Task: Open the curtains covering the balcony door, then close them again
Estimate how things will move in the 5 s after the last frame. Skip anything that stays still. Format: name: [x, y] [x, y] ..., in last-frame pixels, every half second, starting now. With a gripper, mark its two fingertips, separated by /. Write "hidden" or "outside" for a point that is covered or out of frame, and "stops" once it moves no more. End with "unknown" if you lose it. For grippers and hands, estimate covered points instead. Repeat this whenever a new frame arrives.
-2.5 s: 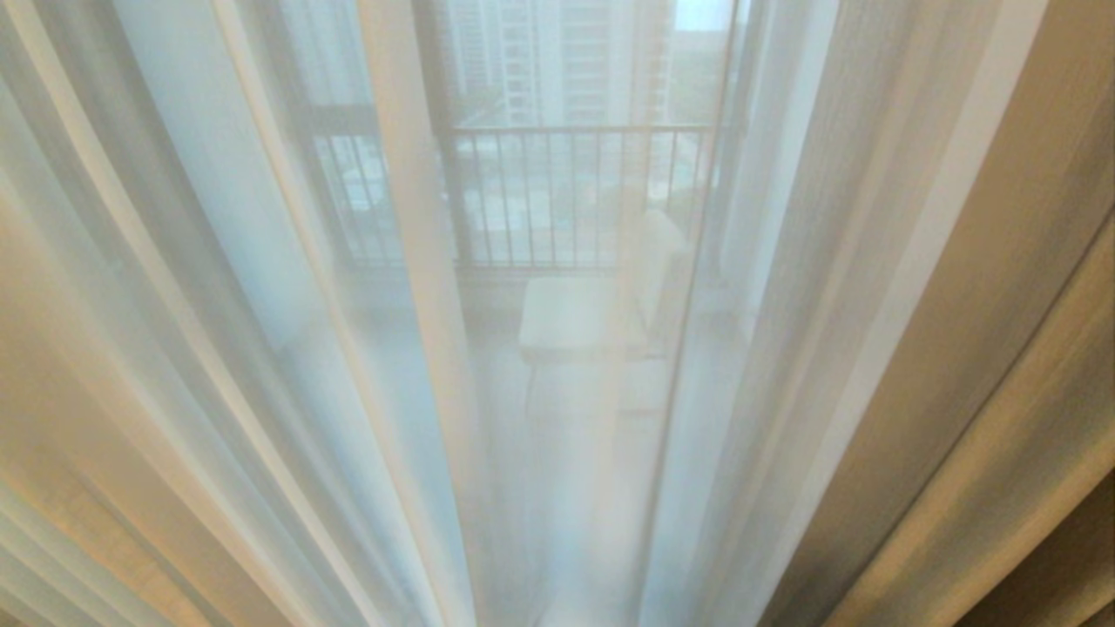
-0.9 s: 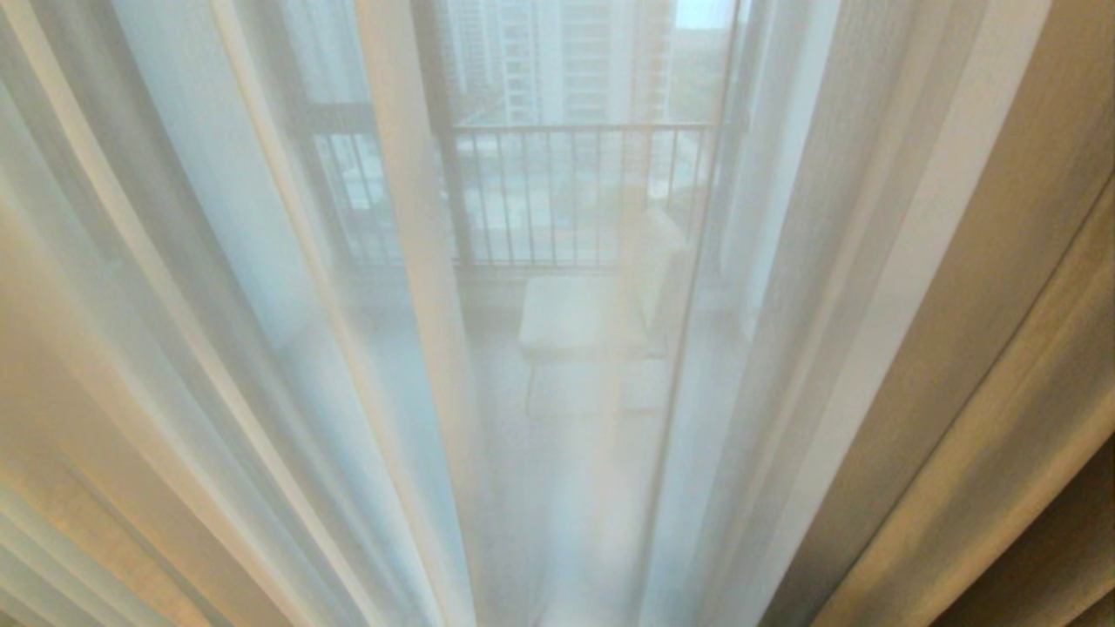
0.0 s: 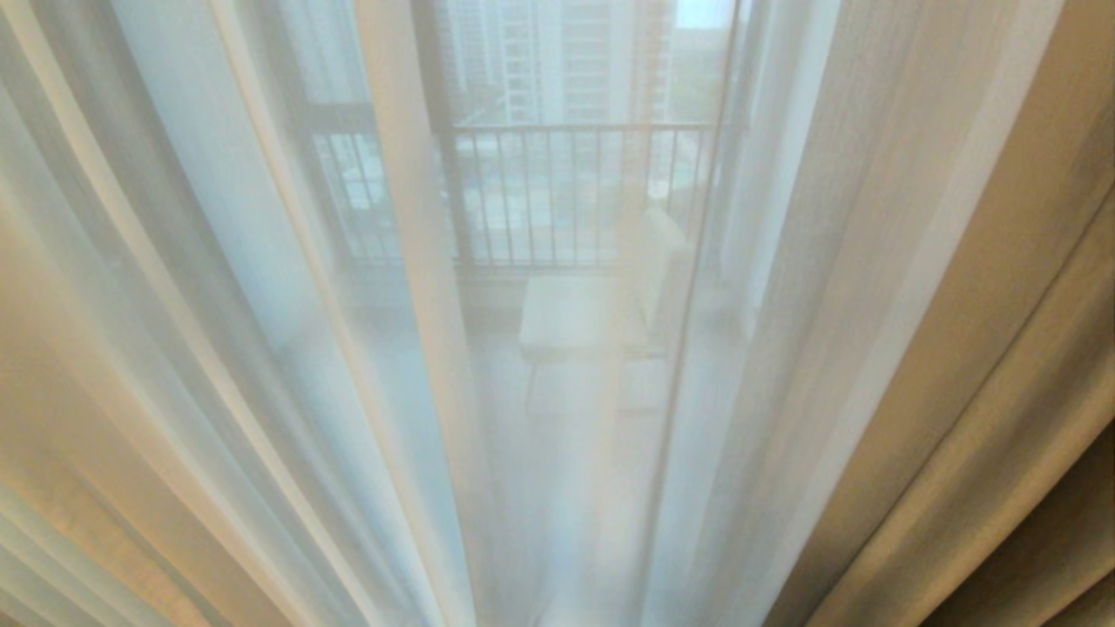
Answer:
beige curtain panel: [993, 409] [995, 411] [995, 411] [988, 405] [982, 398] [976, 392] [981, 398] [985, 403] [986, 404] [959, 381] [932, 357]

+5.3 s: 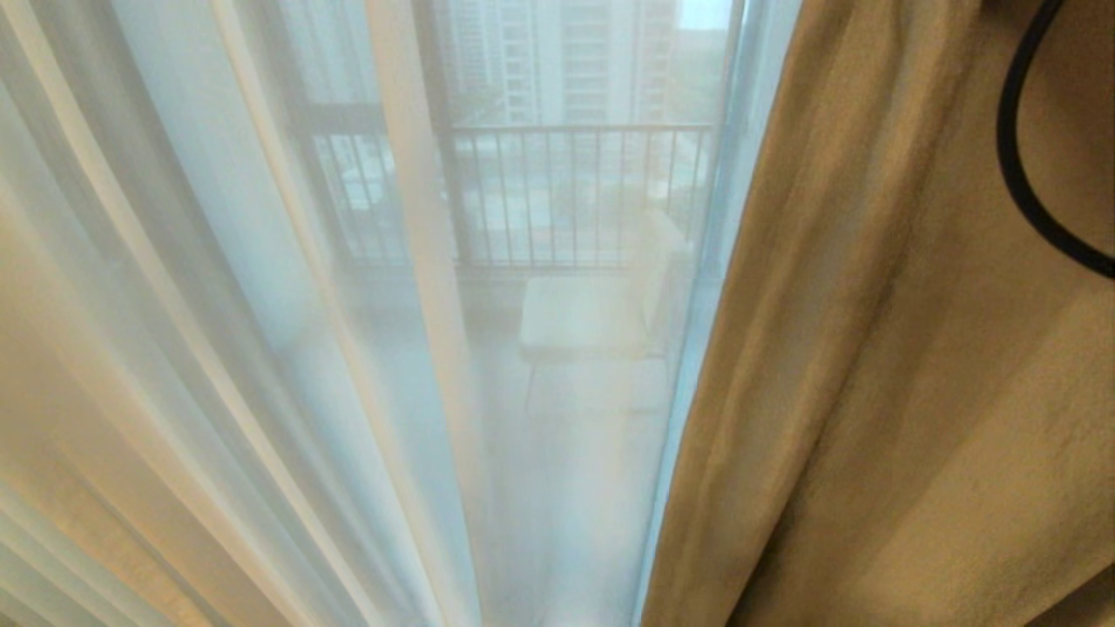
beige curtain panel: [915, 341] [889, 333] [868, 326] [857, 322] [867, 323] [877, 324] [872, 320] [840, 309] [772, 295] [714, 284] [672, 278]
robot's right gripper: outside outside outside outside outside outside outside [907, 4]/outside [1013, 264]/[1078, 198] [1074, 341]/[1095, 331] [1102, 428]/[1105, 427]

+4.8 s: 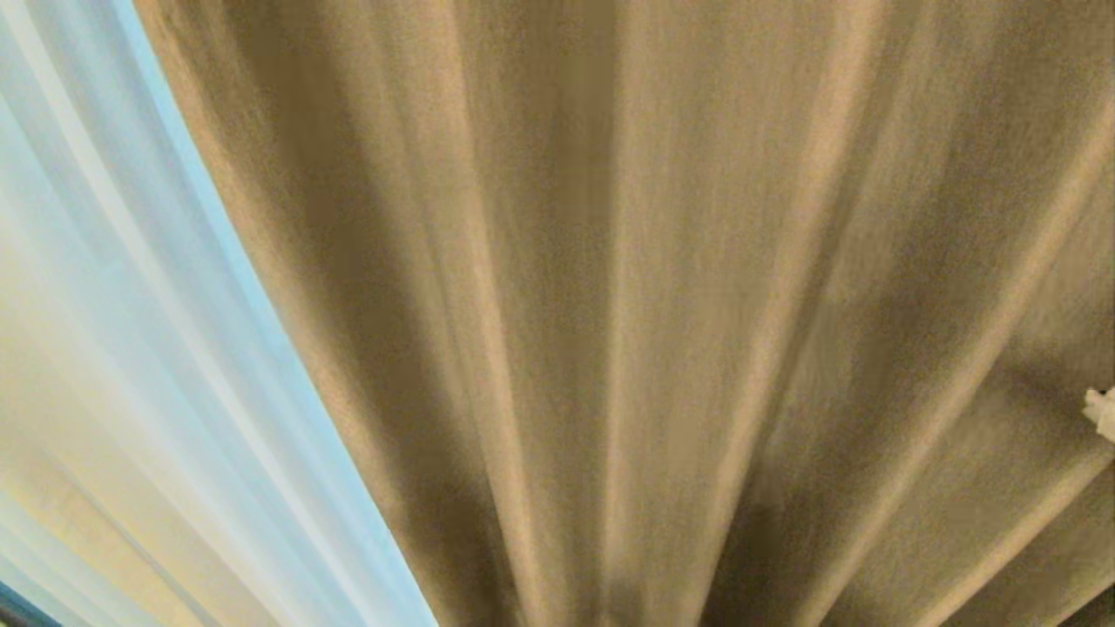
beige curtain panel: [692, 280] [643, 276] [607, 285] [588, 293] [578, 300] [574, 302] [573, 304] [572, 304] [587, 297] [598, 291] [617, 286]
beige curtain panel: hidden hidden [14, 613] [17, 612] [27, 602] [35, 594] [42, 587] [50, 577] [75, 537] [91, 510] [111, 463]
robot's right gripper: [1092, 378]/[1095, 377] outside outside outside stops

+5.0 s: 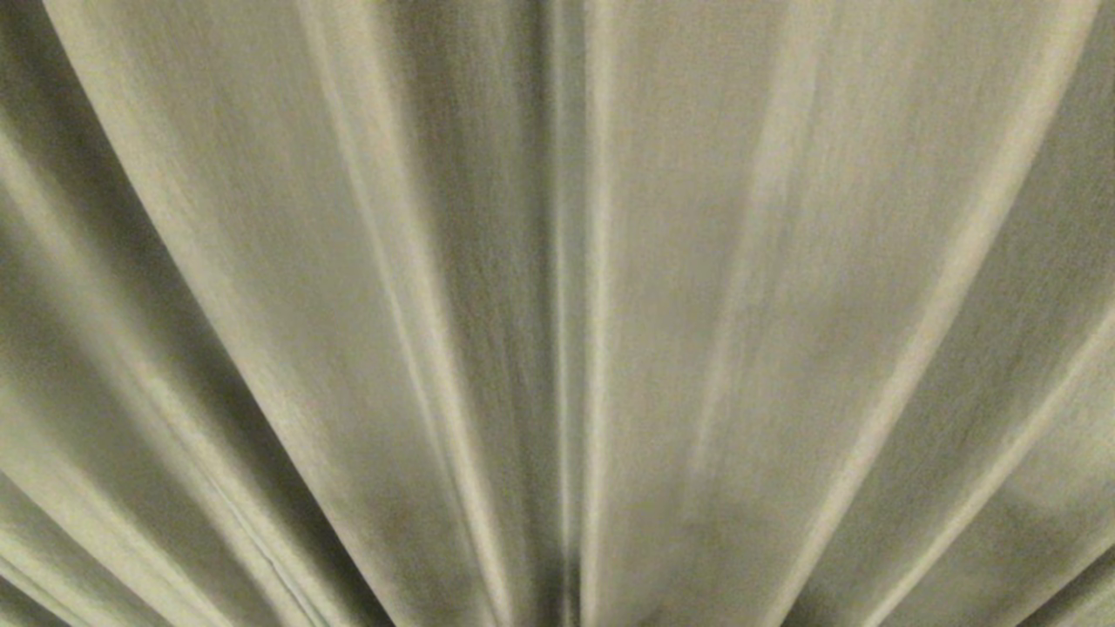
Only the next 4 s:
beige curtain panel: [617, 286] [660, 279] [704, 282] [765, 294] [821, 307] [848, 313] stops
beige curtain panel: [111, 463] [135, 408] [167, 359] [209, 337] [254, 323] [276, 317] stops

